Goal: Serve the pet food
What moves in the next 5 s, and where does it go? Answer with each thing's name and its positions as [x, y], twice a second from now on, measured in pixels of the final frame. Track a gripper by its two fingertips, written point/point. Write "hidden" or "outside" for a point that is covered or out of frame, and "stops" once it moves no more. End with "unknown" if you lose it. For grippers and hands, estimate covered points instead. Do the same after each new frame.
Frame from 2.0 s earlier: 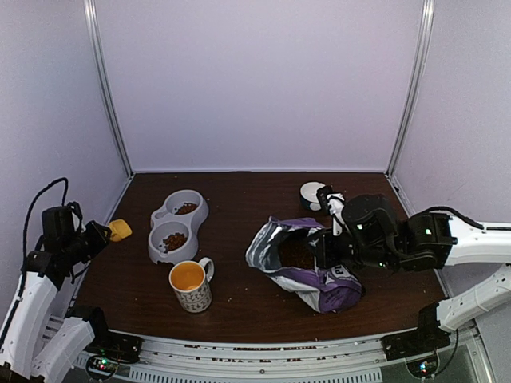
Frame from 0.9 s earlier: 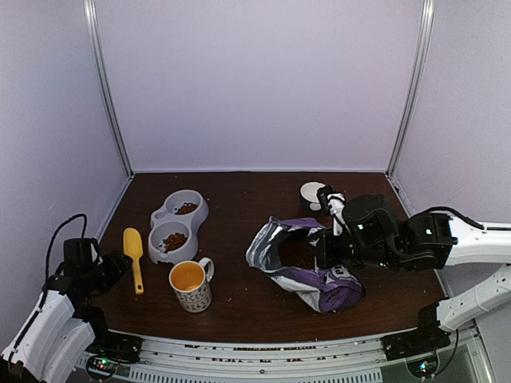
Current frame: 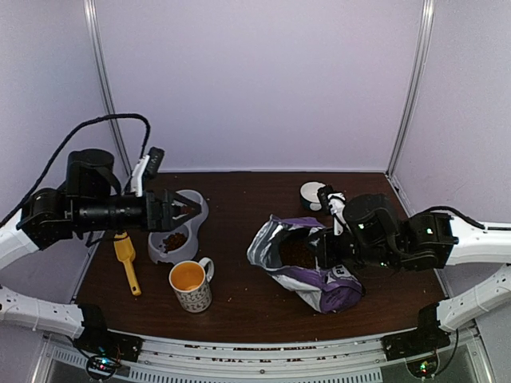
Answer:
purple puppy food bag: [306, 264] [307, 263] [303, 265] [280, 257] [286, 255] [280, 263] [279, 272] [275, 280] [272, 288] [270, 294] [271, 294]
robot's left gripper: [180, 210]/[200, 208] [243, 247]/[271, 250] [264, 253]/[265, 253] [247, 231]/[247, 231] [282, 215]/[282, 215] [288, 217]/[288, 218] [288, 230]/[289, 230] [278, 252]/[278, 252] [278, 257]/[278, 257] [257, 219]/[256, 244] [213, 230]/[217, 264]
robot's right gripper: [306, 241]/[307, 241] [306, 241]/[308, 240] [301, 238]/[321, 229] [336, 237]/[363, 231] [310, 311]/[329, 296] [270, 314]/[288, 292] [344, 199]/[364, 188] [310, 232]/[313, 209] [299, 242]/[297, 235] [315, 242]/[315, 242] [317, 240]/[317, 240]

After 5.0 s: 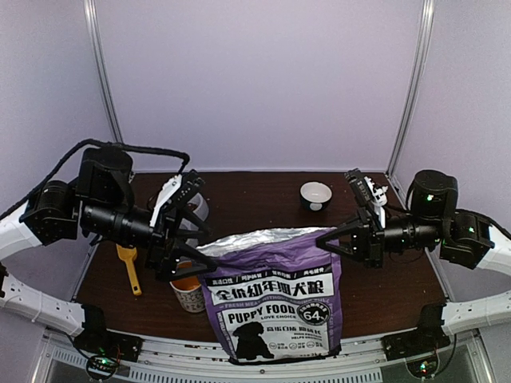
purple puppy food bag: [271, 294] [272, 294] [277, 294] [283, 293] [284, 293] [285, 294] [287, 294] [289, 294] [291, 292] [292, 291] [283, 291]
robot's left gripper: [212, 233]/[216, 267] [205, 254]/[208, 269] [212, 264]/[212, 264] [230, 265]/[231, 265] [231, 268]/[231, 268] [227, 261]/[227, 263] [239, 249]/[239, 255] [242, 252]/[242, 252] [240, 248]/[241, 256] [244, 256]/[244, 256] [233, 253]/[233, 253]
robot's right gripper: [317, 240]/[317, 240] [318, 239]/[318, 239] [322, 227]/[324, 219] [288, 244]/[296, 214] [256, 268]/[259, 239] [255, 255]/[255, 255] [260, 255]/[260, 255] [262, 256]/[264, 247] [279, 246]/[279, 246] [286, 250]/[287, 244] [300, 246]/[300, 246]

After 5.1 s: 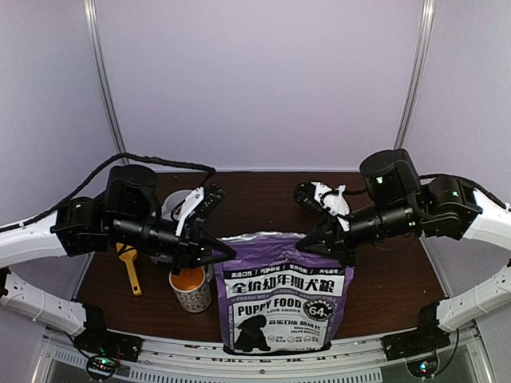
purple puppy food bag: [282, 290] [272, 288] [271, 288] [271, 288] [271, 288] [271, 288] [270, 289] [270, 290] [271, 291] [268, 289] [263, 284]
robot's left gripper: [233, 252]/[233, 253] [222, 250]/[222, 251] [219, 253]/[220, 253] [220, 253]/[220, 253] [220, 252]/[220, 253] [220, 252]/[220, 253] [232, 208]/[240, 237] [294, 224]/[301, 258] [299, 249]/[301, 259] [294, 245]/[294, 245] [284, 241]/[284, 242]
robot's right gripper: [301, 245]/[301, 244] [314, 240]/[315, 240] [328, 245]/[337, 227] [329, 235]/[327, 220] [320, 236]/[318, 231] [319, 236]/[319, 235] [320, 239]/[320, 239] [322, 244]/[322, 244] [324, 244]/[324, 244] [326, 244]/[325, 233] [316, 248]/[316, 239]

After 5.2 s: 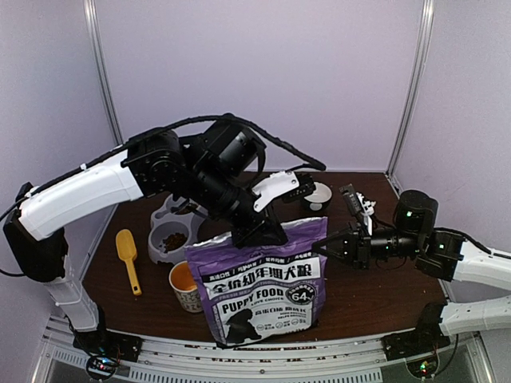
purple puppy food bag: [260, 282] [261, 283] [262, 284] [264, 284] [266, 284] [267, 284] [268, 283] [269, 282] stops
robot's left gripper: [285, 239]/[286, 242] [320, 219]/[327, 231] [325, 234]/[327, 237] [327, 235]/[329, 239] [323, 236]/[323, 237] [317, 235]/[317, 236] [312, 235]/[312, 236] [305, 235]/[305, 237] [298, 237]/[299, 238] [291, 237]/[291, 237] [283, 237]/[283, 237]
robot's right gripper: [313, 247]/[313, 247] [318, 252]/[318, 252] [320, 253]/[320, 253] [323, 252]/[323, 252] [323, 252]/[323, 252] [324, 251]/[324, 251] [326, 250]/[326, 250] [327, 249]/[327, 249] stops

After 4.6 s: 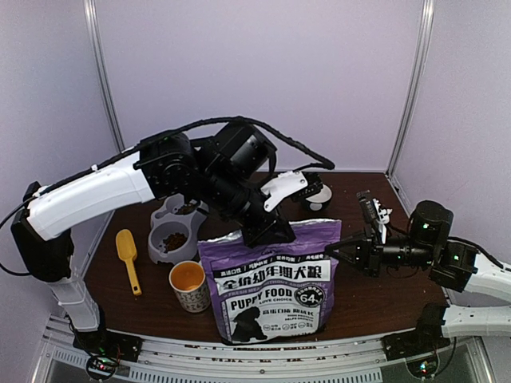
purple puppy food bag: [270, 282] [272, 280] [275, 278] [277, 277] [277, 276] [279, 275] stops
robot's left gripper: [290, 236]/[291, 239] [278, 234]/[281, 241] [265, 233]/[268, 239] [257, 236]/[257, 237] [250, 236]/[250, 237] [236, 231]/[241, 241] [223, 229]/[228, 240] [223, 226]/[230, 244] [247, 236]/[247, 237] [261, 234]/[262, 235] [270, 238]/[270, 239]

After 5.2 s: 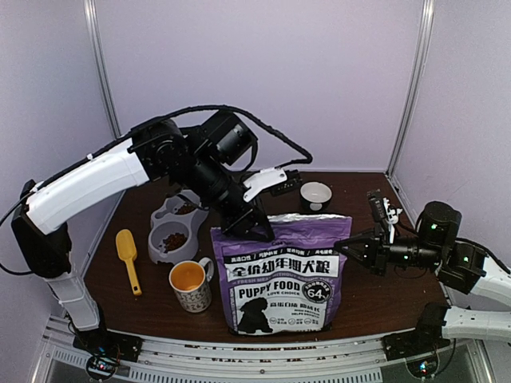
purple puppy food bag: [281, 274] [280, 274] [280, 274] [277, 275] [274, 276] [273, 276] [273, 277] [275, 278] [276, 279] [274, 281] [272, 282]
robot's left gripper: [271, 235]/[272, 240] [283, 226]/[285, 235] [292, 230]/[293, 233] [307, 228]/[308, 232] [321, 229]/[321, 230] [320, 232]/[320, 232] [320, 233]/[320, 233] [319, 234]/[319, 235] [317, 229]/[318, 231] [305, 230]/[305, 231] [304, 232]/[304, 233]
robot's right gripper: [336, 245]/[336, 245] [335, 245]/[335, 245] [335, 246]/[335, 246] [331, 245]/[331, 245] [329, 244]/[329, 244] [335, 238]/[336, 226] [319, 254]/[322, 234] [311, 245]/[312, 241] [321, 241]/[321, 241] [323, 239]/[323, 239] [325, 241]/[326, 237]

